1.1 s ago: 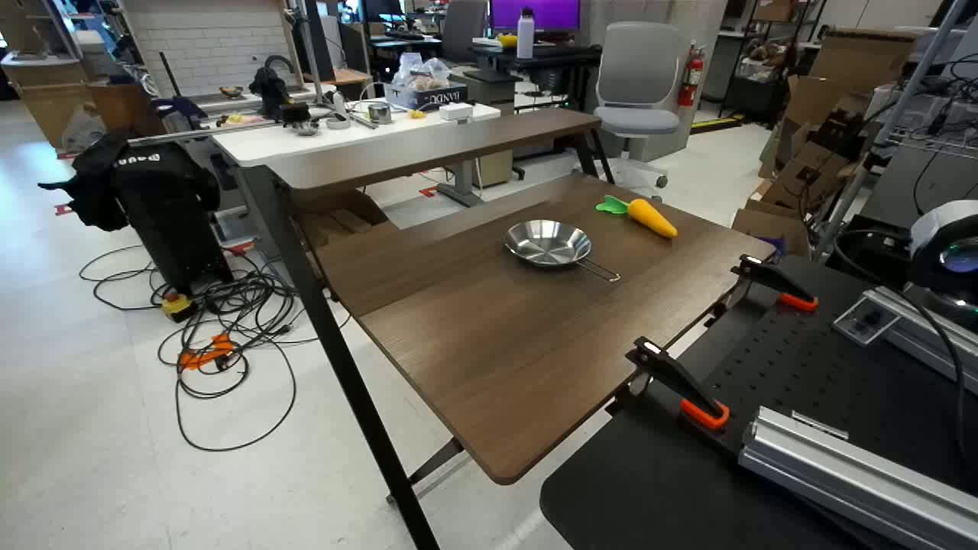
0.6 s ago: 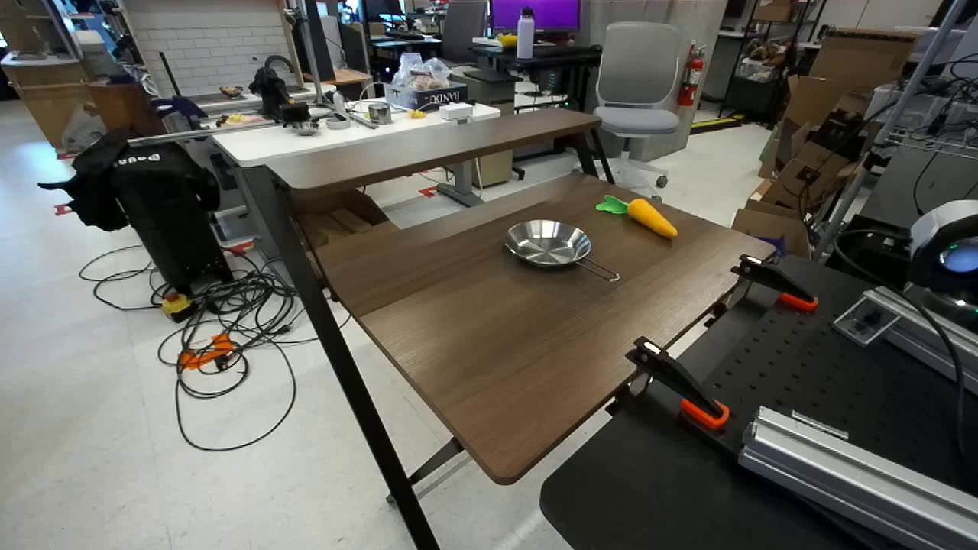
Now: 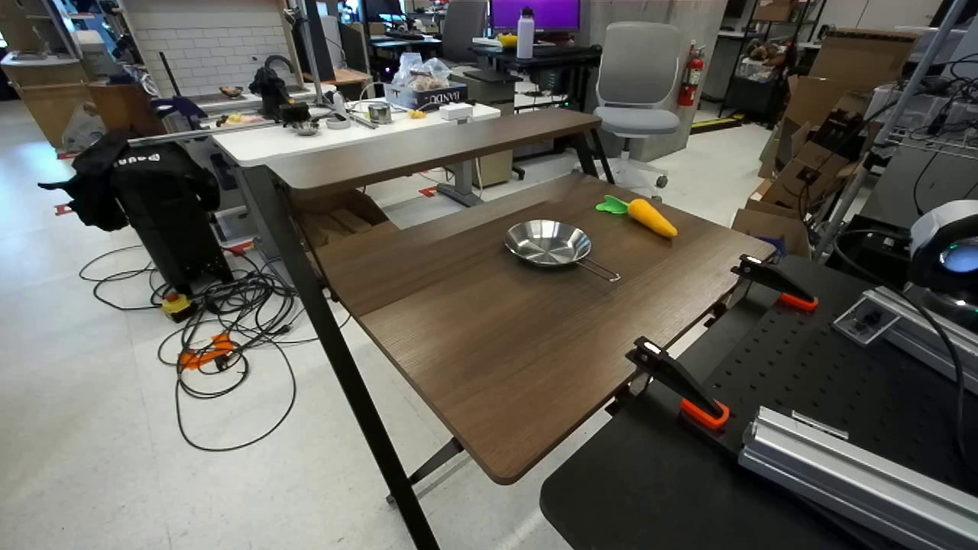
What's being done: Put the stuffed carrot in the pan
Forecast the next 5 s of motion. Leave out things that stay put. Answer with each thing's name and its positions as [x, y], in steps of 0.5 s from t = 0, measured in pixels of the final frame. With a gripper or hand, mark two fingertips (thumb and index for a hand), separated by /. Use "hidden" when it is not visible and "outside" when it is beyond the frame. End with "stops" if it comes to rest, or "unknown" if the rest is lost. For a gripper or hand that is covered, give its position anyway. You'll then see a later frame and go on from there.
human hand: outside outside outside [966, 6]/[953, 15] [921, 31]/[897, 35] [889, 58]/[864, 61] [879, 76]/[854, 79] [871, 94]/[846, 96] [867, 106]/[842, 108] [882, 94]/[856, 98] [913, 61]/[887, 66]
gripper: outside [855, 11]/[817, 12] [834, 71]/[791, 78] [793, 117]/[749, 127] [748, 132]/[706, 145] [709, 149]/[670, 164] [681, 165]/[646, 181] [664, 187]/[631, 204] [658, 201]/[628, 218] [645, 213]/[633, 219] [637, 210]/[633, 212]

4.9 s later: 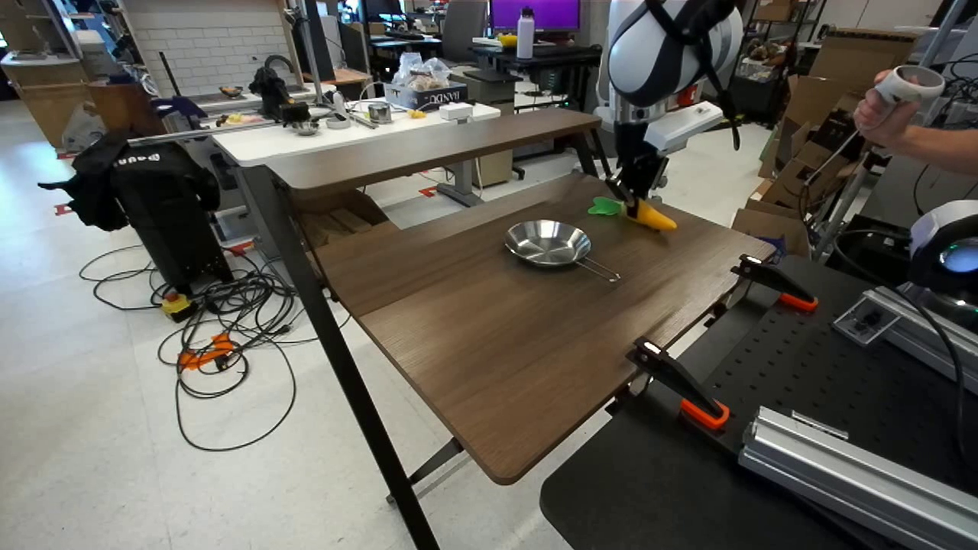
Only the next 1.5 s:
orange stuffed carrot: [636, 212] [619, 192] [584, 176] [558, 191]
human hand: [903, 73]/[877, 78] [940, 29]/[913, 33] [947, 20]/[921, 24] [935, 33]/[904, 35]
gripper: [639, 213]/[635, 215] [623, 192]/[619, 194] [588, 173]/[583, 176] [559, 188]/[554, 190]

